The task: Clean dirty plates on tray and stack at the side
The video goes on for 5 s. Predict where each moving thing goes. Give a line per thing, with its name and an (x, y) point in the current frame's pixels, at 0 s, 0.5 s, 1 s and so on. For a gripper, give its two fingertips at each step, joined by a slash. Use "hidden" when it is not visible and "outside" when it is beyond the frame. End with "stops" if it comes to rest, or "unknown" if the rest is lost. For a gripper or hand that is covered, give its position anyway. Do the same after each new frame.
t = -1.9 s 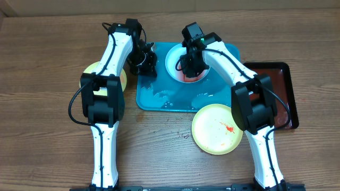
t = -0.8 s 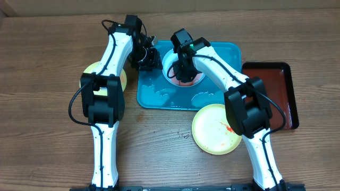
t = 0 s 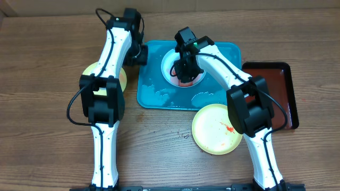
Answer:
light blue plate: (183, 67) (183, 67) (183, 68) (183, 69) (182, 69) (183, 69) (181, 68) (166, 55) (160, 38) (154, 32) (149, 25)
red sponge: (184, 80) (184, 80) (184, 81) (186, 80) (187, 80) (189, 77) (197, 64) (219, 49) stops
robot's left gripper: (134, 65)/(145, 65) (142, 72)/(142, 72) (141, 75)/(141, 75) (132, 77)/(148, 76) (152, 56)/(168, 55) (161, 68)/(171, 66) (164, 68)/(164, 68) (141, 47)/(141, 47) (137, 33)/(138, 33) (132, 31)/(132, 31) (135, 28)/(135, 28)
robot's right gripper: (183, 76)/(183, 76) (183, 76)/(183, 76) (183, 78)/(183, 78) (182, 78)/(182, 78) (182, 77)/(182, 77) (190, 72)/(190, 72) (193, 61)/(193, 61) (222, 45)/(222, 45) stops

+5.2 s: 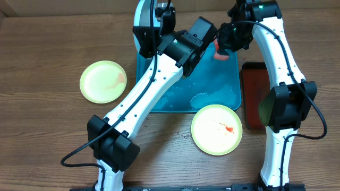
light blue plate: (147, 22) (117, 55) (105, 68) (103, 81) stops
yellow plate: (217, 129) (217, 129) (217, 129) (217, 129) (217, 129) (217, 129) (217, 129) (213, 129) (208, 129) (194, 97) (187, 82)
red sponge: (220, 50) (220, 50) (220, 50) (220, 50) (220, 50) (220, 50) (220, 50) (220, 51) (220, 51) (220, 52) (216, 55)
robot's left gripper: (133, 32)/(134, 32) (90, 58)/(90, 58) (80, 82)/(80, 82) (81, 91)/(97, 79) (141, 61)/(159, 64) (190, 84)/(201, 96) (198, 96)/(204, 109) (200, 106)/(203, 113) (200, 109)/(200, 110) (183, 76)/(183, 76) (167, 79)/(167, 79)

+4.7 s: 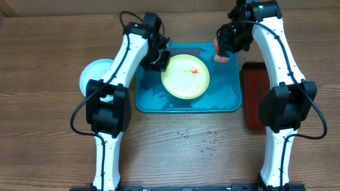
yellow plate: (185, 76) (188, 86) (188, 86) (187, 80) (187, 76) (186, 79) stops
red sponge: (220, 52) (212, 58) (212, 58) (209, 60) (204, 63) (195, 69) (194, 72) stops
robot's left gripper: (165, 70)/(165, 70) (161, 78)/(174, 79) (161, 85)/(166, 84) (167, 83)/(167, 82) (167, 70)/(167, 70) (166, 70)/(166, 70) (155, 78)/(167, 77) (148, 87)/(160, 85) (169, 99)/(183, 95) (169, 95)/(175, 91) (172, 98)/(179, 95)
robot's right gripper: (222, 48)/(222, 48) (213, 54)/(213, 54) (213, 54)/(213, 54) (213, 55)/(213, 55) (202, 58)/(202, 58) (194, 66)/(194, 66) (192, 71)/(192, 71) stops

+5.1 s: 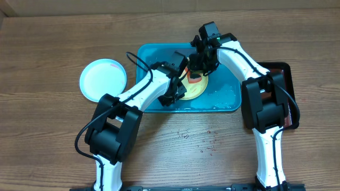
yellow plate: (185, 79) (181, 78) (176, 77) (176, 78) (188, 73) (191, 74) (186, 80) (187, 79) (188, 75) (190, 78) (191, 78)
red sponge: (193, 74) (192, 78) (188, 80) (184, 81) (194, 76) (197, 77) (191, 82) (188, 81) (183, 78) (200, 82) (201, 79)
robot's left gripper: (171, 100)/(177, 96) (165, 88)/(166, 88) (154, 80)/(155, 80) (155, 83)/(155, 83) (166, 85)/(166, 85) (159, 81)/(169, 78) (165, 81)/(169, 80) (165, 81)/(165, 81) stops
robot's right gripper: (192, 72)/(192, 72) (194, 75)/(194, 75) (187, 78)/(187, 78) (179, 77)/(179, 77) (191, 67)/(191, 67) (193, 76)/(193, 76) (188, 79)/(188, 79) (183, 80)/(183, 80) (190, 67)/(190, 67) (205, 77)/(205, 77) (181, 81)/(181, 81)

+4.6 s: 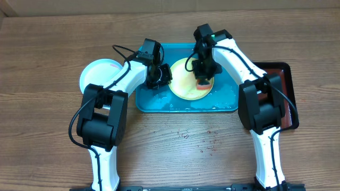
yellow plate: (191, 79) (191, 78) (191, 78) (192, 78) (192, 79) (190, 78) (189, 77) (187, 74) (184, 70) (181, 66) (169, 52)
red sponge: (203, 82) (201, 79) (198, 75) (195, 71) (209, 81) (193, 85) (182, 80) (195, 67) (205, 63) (214, 58) (213, 62)
robot's left gripper: (169, 82)/(169, 82) (167, 82)/(167, 82) (167, 81)/(168, 81) (170, 82)/(170, 82) (170, 82)/(171, 82) (168, 82)/(168, 82) (168, 81)/(168, 81) (167, 82)/(178, 77) (176, 83)/(176, 83) (167, 79)/(167, 79) (143, 42)/(143, 42)
robot's right gripper: (200, 79)/(200, 79) (175, 81)/(175, 81) (179, 62)/(179, 62) (200, 68)/(200, 68) (213, 77)/(213, 77) (192, 83)/(192, 83) (174, 80)/(174, 80) (205, 64)/(205, 64) (212, 67)/(212, 67) (218, 49)/(218, 49) (215, 62)/(215, 62)

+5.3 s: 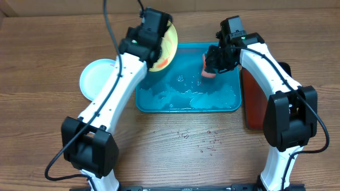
yellow plate: (158, 45) (153, 31) (151, 29) (151, 29) (152, 34) (144, 49) (118, 65) (100, 76) (101, 79) stops
red sponge: (208, 67) (207, 65) (207, 65) (207, 66) (207, 66) (207, 66) (207, 66) (208, 66) (213, 67) (228, 73) (244, 87)
robot's left gripper: (136, 38)/(136, 38) (139, 35)/(139, 35) (137, 34)/(137, 34) (137, 34)/(137, 34) (138, 34)/(138, 34) (129, 56)/(129, 56) (95, 77)/(95, 77) (84, 92)/(85, 91) (76, 92)/(91, 80) (105, 60)/(131, 56) (122, 53)/(148, 53)
robot's right gripper: (209, 64)/(209, 64) (207, 62)/(207, 62) (207, 63)/(207, 63) (207, 63)/(208, 63) (207, 63)/(208, 63) (208, 63)/(208, 63) (208, 63)/(208, 63) (207, 63)/(207, 63) (206, 64)/(206, 64) (264, 63)/(264, 63) (267, 91)/(268, 91)

